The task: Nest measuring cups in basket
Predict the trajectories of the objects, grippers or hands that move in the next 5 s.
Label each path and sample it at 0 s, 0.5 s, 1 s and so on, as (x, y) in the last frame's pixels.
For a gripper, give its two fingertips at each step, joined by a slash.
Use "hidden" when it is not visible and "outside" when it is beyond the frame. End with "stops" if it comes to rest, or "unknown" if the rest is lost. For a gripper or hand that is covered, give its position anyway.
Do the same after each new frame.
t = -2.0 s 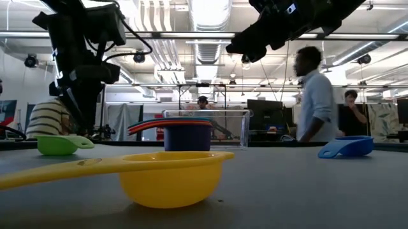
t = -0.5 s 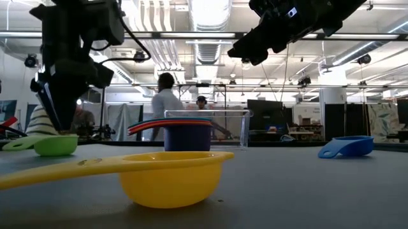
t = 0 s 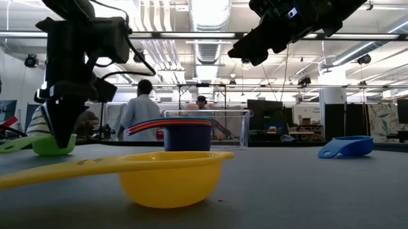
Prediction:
green measuring cup: (43, 144) (91, 113) (145, 91) (173, 98) (179, 120) (179, 125) stops
blue measuring cup: (349, 146) (349, 146) (349, 146) (349, 146) (349, 146) (349, 146) (349, 146) (330, 131) (307, 112) (284, 93) (211, 70)
robot's left gripper: (60, 145)/(63, 146) (103, 104)/(103, 104) (154, 73)/(154, 73) (180, 92)/(180, 92) (185, 93)/(185, 92) (172, 48)/(172, 42) (144, 34)/(142, 24) (142, 39)/(140, 29) (144, 47)/(142, 37) (139, 49)/(137, 39) (125, 46)/(121, 36)
robot's right gripper: (234, 46)/(230, 51) (239, 52)/(236, 57) (260, 35)/(258, 40) (266, 35)/(263, 40) (265, 37)/(262, 42) (273, 50)/(271, 55) (328, 81)/(324, 86) (370, 124)/(362, 126) (377, 155)/(373, 154) (290, 98)/(290, 98) (203, 45)/(203, 45)

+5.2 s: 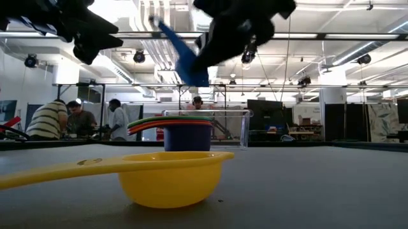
blue measuring cup: (187, 62) (179, 90) (178, 108) (178, 110) (179, 122) stops
robot's left gripper: (122, 43)/(118, 33) (122, 45)/(117, 35) (123, 49)/(118, 39) (123, 49)/(118, 39) (123, 53)/(119, 43) (124, 58)/(121, 49) (125, 60)/(121, 51) (126, 60)/(122, 52) (126, 61)/(122, 52) (125, 63)/(122, 54) (123, 64)/(119, 54)
robot's right gripper: (193, 68)/(193, 68) (189, 99)/(189, 99) (191, 98)/(189, 99) (196, 102)/(193, 102) (204, 107)/(202, 107) (198, 101)/(197, 101) (186, 76)/(183, 79) (178, 43)/(172, 52) (172, 39)/(163, 60) (141, 92)/(137, 111) (174, 127)/(168, 136)

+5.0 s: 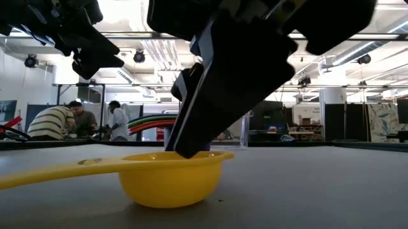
yellow measuring cup: (142, 176) (146, 132) (137, 179) (139, 184) (127, 173) (148, 144) (177, 111) (181, 116) stops
robot's left gripper: (123, 64)/(119, 54) (124, 66)/(120, 56) (124, 66)/(120, 56) (124, 66)/(120, 56) (124, 66)/(120, 56) (124, 66)/(120, 56) (123, 66)/(119, 56) (123, 66)/(119, 56) (124, 74)/(121, 64) (148, 70)/(147, 62) (164, 91)/(167, 87)
robot's right gripper: (174, 128)/(168, 136) (194, 143)/(194, 143) (193, 113)/(191, 116) (192, 115)/(184, 123) (197, 145)/(194, 146) (184, 99)/(184, 99) (197, 96)/(197, 96) (199, 110)/(199, 110) (201, 89)/(204, 91) (226, 57)/(227, 59) (243, 45)/(243, 48)

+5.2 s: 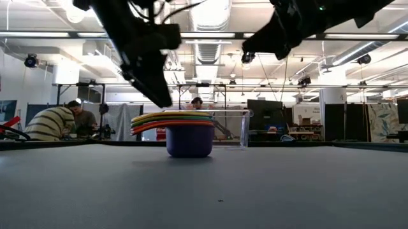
robot's left gripper: (163, 106)/(169, 105) (158, 120)/(162, 120) (161, 109)/(167, 106) (166, 111)/(171, 104) (170, 107)/(178, 103) (172, 90)/(180, 92) (174, 106)/(178, 117) (160, 99)/(162, 112) (167, 87)/(171, 79) (165, 113)/(173, 106) (164, 131)/(173, 135)

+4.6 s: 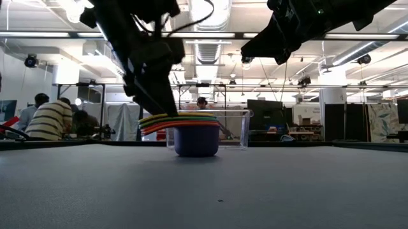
green measuring cup: (189, 125) (189, 125) (189, 125) (189, 125) (191, 124) (196, 120) (195, 96) (194, 73) (203, 84) (210, 95) (212, 109)
blue measuring cup: (189, 122) (189, 122) (189, 122) (189, 122) (191, 120) (196, 116) (195, 94) (194, 71) (202, 81) (209, 93) (211, 107)
yellow measuring cup: (187, 119) (187, 119) (187, 119) (187, 119) (189, 117) (194, 113) (194, 91) (193, 68) (202, 79) (209, 91) (211, 105)
purple measuring cup: (194, 140) (194, 140) (194, 140) (194, 140) (196, 138) (201, 134) (201, 109) (200, 84) (208, 92) (215, 102) (216, 117)
red measuring cup: (190, 136) (190, 136) (190, 136) (190, 136) (192, 134) (197, 130) (197, 105) (196, 81) (205, 90) (212, 100) (213, 115)
orange measuring cup: (189, 132) (189, 132) (189, 132) (189, 132) (191, 131) (196, 127) (196, 102) (196, 78) (204, 88) (211, 98) (213, 113)
teal measuring cup: (189, 129) (189, 129) (189, 129) (189, 129) (191, 127) (196, 123) (195, 99) (195, 76) (204, 86) (211, 96) (212, 111)
robot's left gripper: (165, 120)/(174, 115) (166, 129)/(174, 133) (159, 132)/(163, 135) (155, 133)/(157, 136) (156, 133)/(157, 135) (163, 126)/(164, 128) (168, 91)/(169, 91) (169, 84)/(169, 84) (176, 86)/(176, 86) (196, 103)/(196, 103) (195, 119)/(195, 120)
robot's right gripper: (242, 49)/(243, 51) (243, 50)/(243, 52) (243, 50)/(243, 52) (243, 50)/(243, 52) (243, 50)/(243, 52) (243, 50)/(243, 52) (239, 43)/(239, 45) (235, 42)/(236, 43) (237, 53)/(238, 54) stops

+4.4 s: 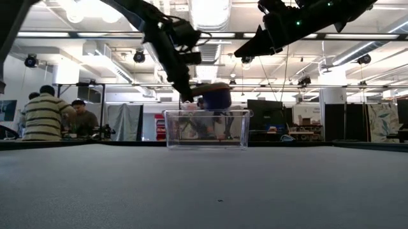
green measuring cup: (210, 92) (211, 107) (213, 121) (213, 128) stops
blue measuring cup: (209, 90) (211, 104) (213, 118) (213, 125) stops
yellow measuring cup: (208, 88) (210, 102) (212, 116) (213, 123) stops
purple measuring cup: (215, 99) (216, 114) (218, 128) (218, 135) stops
red measuring cup: (212, 97) (213, 112) (214, 126) (214, 133) stops
orange measuring cup: (211, 95) (212, 110) (214, 125) (214, 131) stops
teal measuring cup: (210, 94) (212, 108) (213, 123) (213, 130) stops
robot's left gripper: (191, 100)/(191, 100) (195, 117)/(195, 118) (194, 127)/(194, 128) (195, 132)/(194, 132) (193, 130)/(193, 131) (198, 90)/(197, 87) (171, 28)/(171, 26) (126, 15)/(125, 14) (89, 6)/(88, 4) (86, 11)/(86, 11) (102, 31)/(102, 31)
robot's right gripper: (237, 53)/(238, 54) (239, 57)/(239, 57) (238, 55)/(238, 55) (238, 55)/(238, 56) (238, 55)/(238, 56) (239, 48)/(240, 49) (266, 18)/(265, 20) outside (292, 12)/(292, 12) (294, 32)/(294, 32) (297, 48)/(297, 48)

